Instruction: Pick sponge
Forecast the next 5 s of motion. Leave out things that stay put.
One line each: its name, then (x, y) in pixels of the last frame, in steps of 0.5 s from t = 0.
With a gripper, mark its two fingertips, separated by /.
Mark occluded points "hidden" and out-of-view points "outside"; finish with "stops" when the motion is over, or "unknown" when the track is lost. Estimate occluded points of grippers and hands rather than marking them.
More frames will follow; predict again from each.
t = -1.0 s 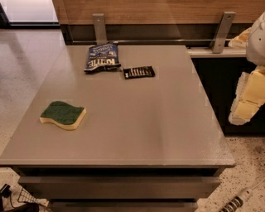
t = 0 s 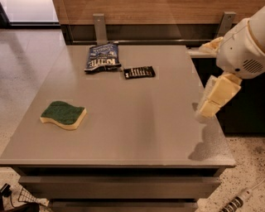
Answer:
robot gripper: (200, 120)/(200, 49) (162, 117)/(168, 56) (134, 120)/(145, 61) (119, 122)/(135, 64) (106, 125)/(124, 69) (91, 128)/(110, 74) (77, 134)/(98, 81) (67, 140)/(90, 88) (53, 139)/(72, 95) (54, 128)/(65, 102) (55, 126)/(64, 102)

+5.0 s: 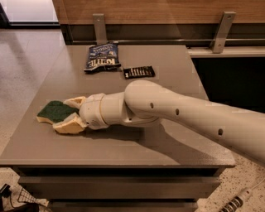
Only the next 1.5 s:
green and yellow sponge: (60, 114) (64, 104) (68, 94) (71, 88)
robot gripper: (55, 126)/(64, 102) (59, 118)/(69, 92) (63, 110)/(73, 81) (65, 104)/(76, 74)

